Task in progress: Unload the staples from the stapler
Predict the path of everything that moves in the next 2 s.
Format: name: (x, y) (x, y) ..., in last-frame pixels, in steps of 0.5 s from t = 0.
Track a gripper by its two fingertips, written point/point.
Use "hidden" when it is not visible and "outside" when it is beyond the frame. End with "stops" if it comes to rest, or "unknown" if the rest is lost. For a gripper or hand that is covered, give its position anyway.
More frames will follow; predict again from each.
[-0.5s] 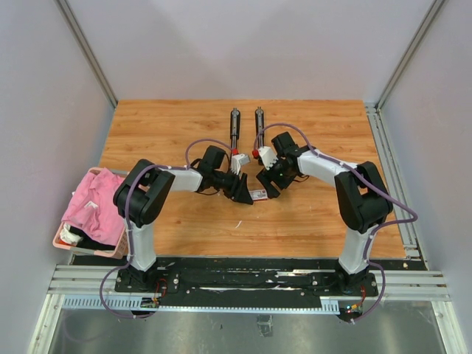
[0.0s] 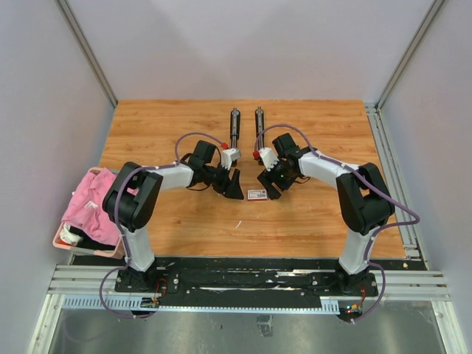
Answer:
robot's left gripper: (235, 191)/(244, 197) (203, 163)/(219, 174) (163, 160)/(186, 169) (148, 181)/(173, 190) (143, 185)/(169, 194)
robot's right gripper: (271, 198)/(281, 186) (301, 169)/(316, 159) (331, 173)/(352, 165) (342, 188)/(366, 182) (344, 194)/(367, 190)

